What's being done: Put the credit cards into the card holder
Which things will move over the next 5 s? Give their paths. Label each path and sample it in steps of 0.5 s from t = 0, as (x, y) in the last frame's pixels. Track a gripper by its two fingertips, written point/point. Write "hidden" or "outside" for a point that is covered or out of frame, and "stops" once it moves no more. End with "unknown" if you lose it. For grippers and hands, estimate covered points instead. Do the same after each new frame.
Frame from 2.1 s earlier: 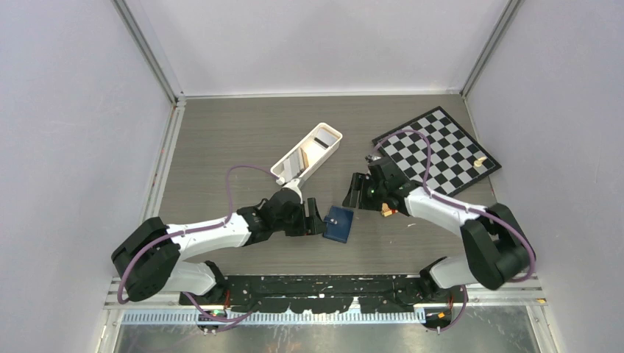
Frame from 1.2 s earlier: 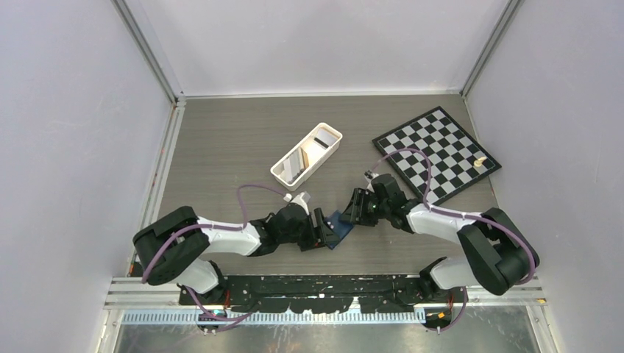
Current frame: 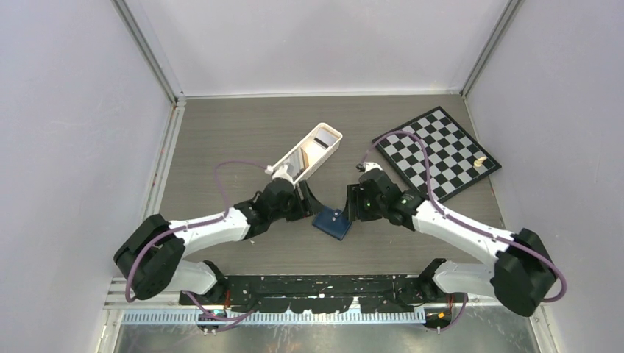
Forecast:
robot's left gripper: (308, 211)/(322, 207) (318, 226)/(332, 221) (324, 212)/(339, 208) (322, 217)/(334, 216) (326, 216)/(334, 216) stops
robot's right gripper: (344, 214)/(358, 213) (337, 215)/(350, 214) (342, 225)/(353, 225) (344, 213)/(355, 214) (342, 213)/(353, 212) (344, 212)/(350, 211) (349, 209)/(350, 209) (346, 210)/(351, 210) (347, 210)/(347, 210) (347, 214)/(347, 214) (342, 214)/(342, 214)

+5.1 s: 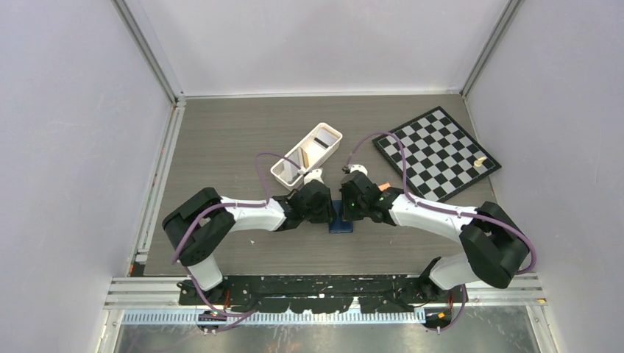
robot's right gripper: (341, 214)/(341, 214) (345, 213)/(349, 213) (346, 211)/(353, 210) (350, 212)/(350, 212) stops

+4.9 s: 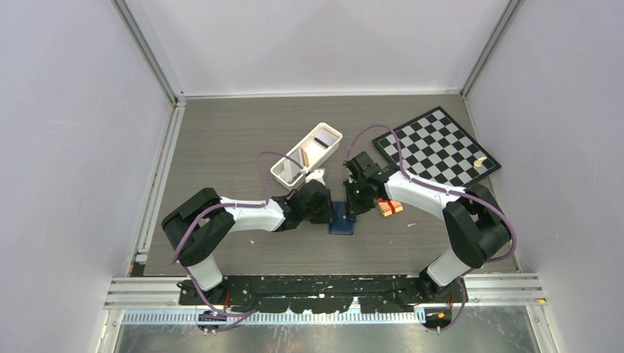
robot's right gripper: (349, 215)/(349, 215) (346, 216)/(346, 216) (345, 216)/(345, 216) (344, 217)/(344, 217) (343, 218)/(343, 218) (343, 219)/(343, 219) (343, 220)/(343, 220) (343, 220)/(343, 220) (344, 220)/(344, 220) (337, 222)/(344, 220) (336, 224)/(340, 223)

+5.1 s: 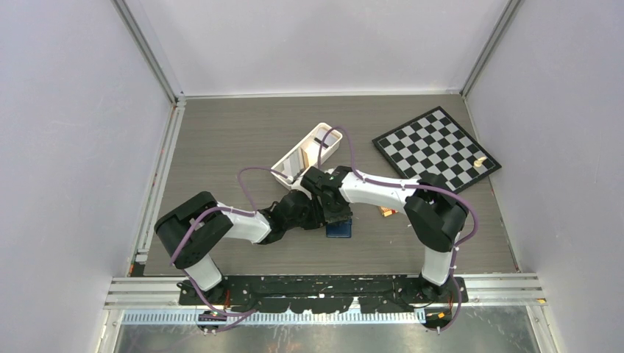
robot's left gripper: (329, 220)/(331, 219) (329, 219)/(331, 219) (329, 220)/(331, 219) (329, 220)/(331, 219) (329, 219)/(331, 219) (329, 220)/(331, 219) (326, 222)/(329, 222) (320, 221)/(323, 220) (314, 219)/(324, 220) (305, 220)/(315, 221) (312, 219)/(321, 220)
robot's right gripper: (336, 224)/(339, 223) (336, 223)/(341, 222) (338, 219)/(345, 217) (340, 219)/(345, 218) (341, 219)/(344, 218) (342, 220)/(342, 220) (343, 217)/(347, 217) (340, 212)/(355, 210) (338, 210)/(352, 210) (328, 220)/(339, 221) (333, 220)/(341, 220)

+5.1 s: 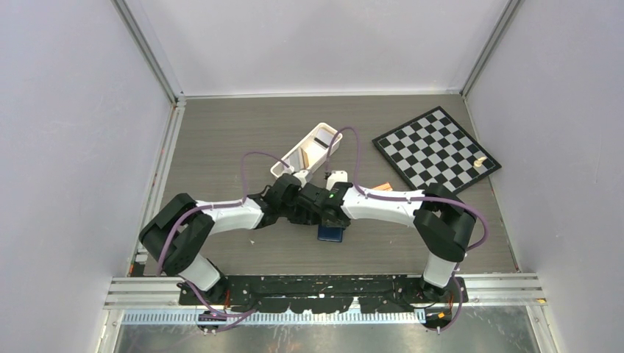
robot's left gripper: (313, 219)/(322, 220) (317, 218)/(324, 219) (317, 217)/(325, 218) (319, 217)/(326, 218) (321, 217)/(327, 218) (323, 217)/(328, 218) stops

